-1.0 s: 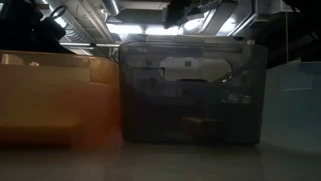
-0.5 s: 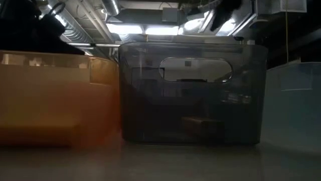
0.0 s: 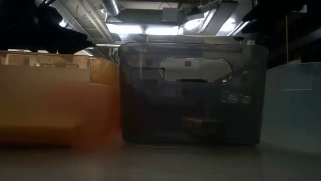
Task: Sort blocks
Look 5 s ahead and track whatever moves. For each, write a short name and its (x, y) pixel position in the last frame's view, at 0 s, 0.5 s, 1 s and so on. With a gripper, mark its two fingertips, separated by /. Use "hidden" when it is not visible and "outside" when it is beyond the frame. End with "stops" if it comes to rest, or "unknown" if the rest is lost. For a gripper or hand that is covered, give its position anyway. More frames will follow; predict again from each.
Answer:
robot's left gripper: (91, 44)/(87, 39) (86, 41)/(81, 36) (86, 42)/(81, 37) (85, 48)/(80, 43) stops
robot's right gripper: (239, 18)/(238, 29) (260, 0)/(257, 13) (263, 15)/(262, 26) (260, 30)/(258, 41) (255, 53)/(249, 62) (253, 56)/(248, 63) (250, 47)/(244, 53) stops

